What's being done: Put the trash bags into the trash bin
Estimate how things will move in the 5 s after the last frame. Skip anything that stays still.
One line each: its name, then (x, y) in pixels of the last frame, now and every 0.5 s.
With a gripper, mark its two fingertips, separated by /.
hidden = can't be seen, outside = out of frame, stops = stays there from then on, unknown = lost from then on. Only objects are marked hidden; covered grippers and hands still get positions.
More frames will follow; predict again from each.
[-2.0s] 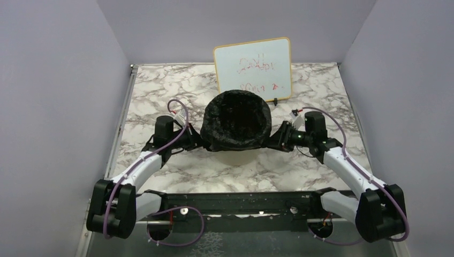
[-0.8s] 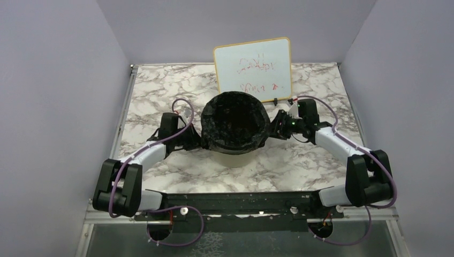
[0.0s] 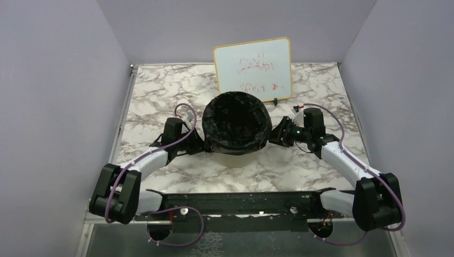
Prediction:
robot's left gripper: (210, 147)/(210, 147) (207, 142)/(210, 140) (206, 142)/(210, 141) (183, 133)/(195, 126) (190, 122)/(202, 115) (204, 134)/(215, 129) (177, 115)/(192, 110) (185, 140)/(198, 135) (197, 148)/(207, 143) (202, 150)/(211, 145) (204, 154)/(212, 149)
robot's right gripper: (264, 137)/(269, 140) (267, 138)/(272, 141) (269, 135)/(274, 138) (286, 124)/(294, 128) (269, 119)/(277, 122) (262, 132)/(268, 134) (278, 117)/(287, 120) (250, 107)/(258, 104) (230, 137)/(238, 132) (232, 152)/(241, 147) (231, 159)/(239, 154)

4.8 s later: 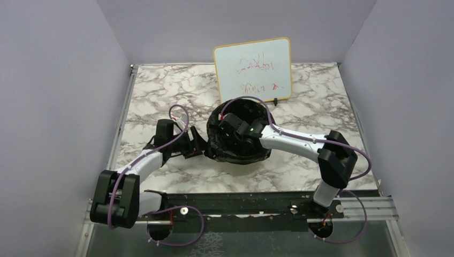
robot's left gripper: (203, 151)/(212, 146) (204, 153)/(212, 148) (204, 153)/(212, 148) (203, 153)/(212, 148) (203, 153)/(212, 148) (203, 151)/(212, 147) (202, 152)/(212, 147) (190, 145)/(204, 138) (179, 103)/(196, 100) (239, 116)/(253, 124) (237, 125)/(252, 133)
robot's right gripper: (232, 155)/(240, 150) (232, 164)/(240, 159) (231, 162)/(238, 158) (225, 156)/(233, 151) (225, 163)/(232, 158) (226, 145)/(234, 141) (222, 134)/(232, 129) (259, 98)/(272, 98) (276, 129)/(286, 133) (267, 134)/(274, 139) (265, 143)/(271, 147)

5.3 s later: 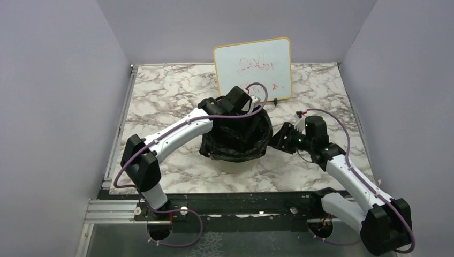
robot's left gripper: (234, 133)/(250, 141) (229, 139)/(244, 149) (230, 144)/(243, 154) (230, 151)/(241, 160) (228, 157)/(239, 165) (230, 157)/(241, 165) (229, 157)/(240, 165) (229, 157)/(241, 166) (228, 154)/(242, 164) (228, 147)/(243, 159) (229, 138)/(246, 150)
robot's right gripper: (266, 142)/(273, 146) (266, 143)/(274, 146) (274, 137)/(282, 141) (265, 142)/(271, 146) stops

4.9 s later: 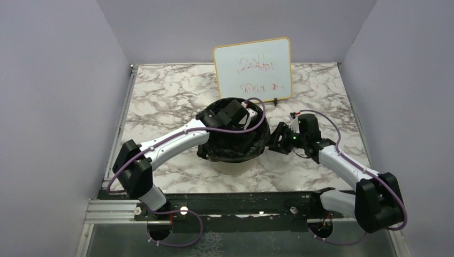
robot's left gripper: (228, 142)/(244, 153) (227, 143)/(242, 156) (219, 157)/(234, 169) (219, 160)/(233, 172) (224, 147)/(240, 159) (224, 112)/(243, 124) (175, 95)/(201, 101) (141, 125)/(162, 116) (163, 150)/(180, 141) (181, 151)/(194, 144) (192, 160)/(207, 156)
robot's right gripper: (262, 143)/(268, 148) (261, 143)/(268, 148) (261, 143)/(268, 148) (261, 143)/(268, 148) (261, 143)/(268, 148) (262, 143)/(269, 147) (270, 131)/(279, 134) (278, 132)/(288, 136) (272, 135)/(280, 139) (264, 137)/(272, 142) (263, 139)/(270, 144)

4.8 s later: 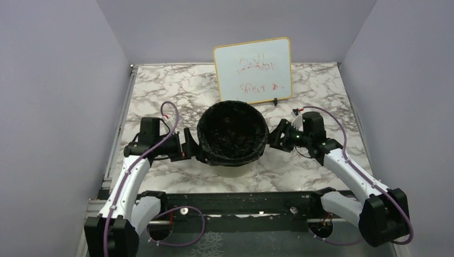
beige trash bin with black liner: (233, 138) (233, 136) (234, 126) (235, 124) (236, 120) (235, 117) (233, 114) (233, 114) (233, 114) (221, 114) (214, 114)
robot's left gripper: (192, 156)/(204, 152) (187, 154)/(203, 149) (195, 142)/(208, 135) (187, 133)/(203, 128) (192, 131)/(207, 126) (190, 123)/(204, 115) (192, 127)/(205, 119) (183, 127)/(200, 121) (172, 130)/(190, 124) (168, 128)/(187, 122) (159, 126)/(179, 120)
robot's right gripper: (263, 140)/(270, 145) (262, 139)/(269, 143) (260, 140)/(267, 144) (265, 135)/(273, 139) (266, 120)/(274, 125) (263, 120)/(271, 126) (263, 118)/(270, 123) (276, 111)/(286, 115) (267, 99)/(276, 102) (253, 107)/(260, 111) (240, 108)/(249, 112)

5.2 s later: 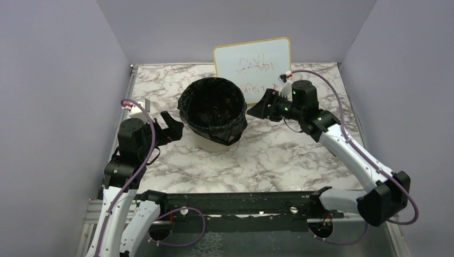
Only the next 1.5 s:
robot's left gripper: (162, 128)/(182, 123) (168, 131)/(187, 128) (173, 128)/(192, 127) (162, 119)/(184, 116)
robot's right gripper: (248, 112)/(258, 114) (247, 140)/(256, 142) (231, 134)/(240, 135) (267, 114)/(283, 116)

